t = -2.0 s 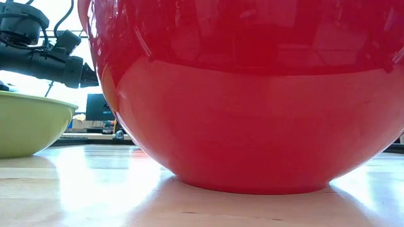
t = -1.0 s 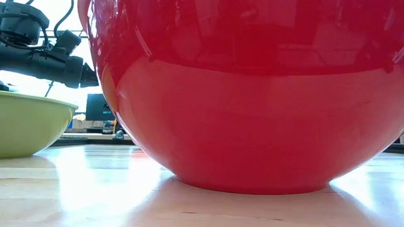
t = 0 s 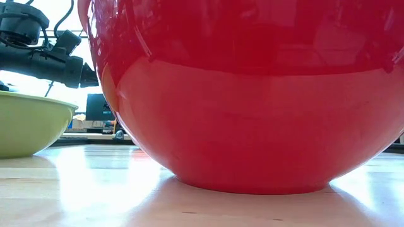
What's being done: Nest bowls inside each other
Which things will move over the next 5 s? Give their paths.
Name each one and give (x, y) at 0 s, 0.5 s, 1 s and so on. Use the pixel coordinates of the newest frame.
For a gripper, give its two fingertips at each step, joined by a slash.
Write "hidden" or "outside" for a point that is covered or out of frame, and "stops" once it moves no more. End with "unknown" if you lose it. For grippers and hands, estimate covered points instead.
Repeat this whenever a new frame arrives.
black robot gripper: (117, 82)/(114, 82) (117, 82)/(114, 82) (117, 82)/(114, 82) (121, 68)/(118, 58) (125, 53)/(122, 35) (139, 36)/(138, 10) (155, 32)/(155, 3) (158, 35)/(158, 10) (158, 38)/(158, 17) (158, 41)/(158, 25) (158, 41)/(158, 25)

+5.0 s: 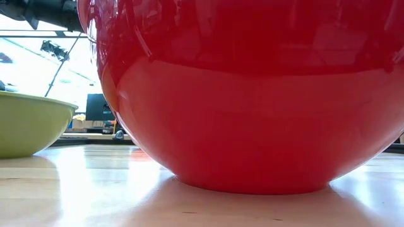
light green bowl: (11, 124) (11, 124) (11, 124) (11, 124) (11, 124) (11, 124) (12, 123) (14, 123) (39, 118) (76, 39) hidden
black robot gripper: (158, 41)/(158, 25) (158, 41)/(158, 25) (158, 41)/(158, 25) outside outside (78, 73)/(96, 69) (52, 94)/(66, 98) (60, 110)/(67, 110) (83, 107)/(87, 105) (118, 28)/(122, 26) outside

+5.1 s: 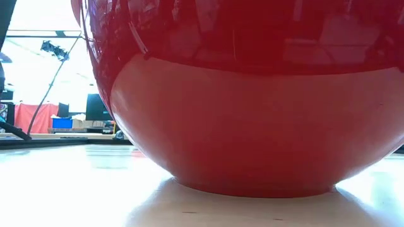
small pink bowl: hidden hidden hidden hidden hidden hidden hidden hidden (143, 138) (134, 138) (130, 138)

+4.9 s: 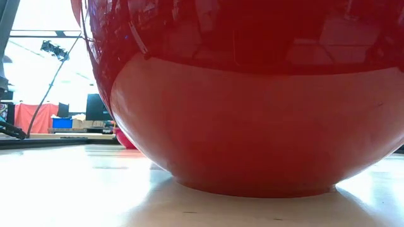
small pink bowl: (134, 138) (116, 137) stops

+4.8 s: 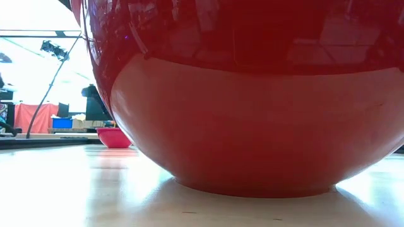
black robot gripper: (120, 125)/(136, 123) (112, 132)/(128, 130) (113, 135)/(122, 135) outside outside outside outside outside outside outside (114, 50)/(118, 22)

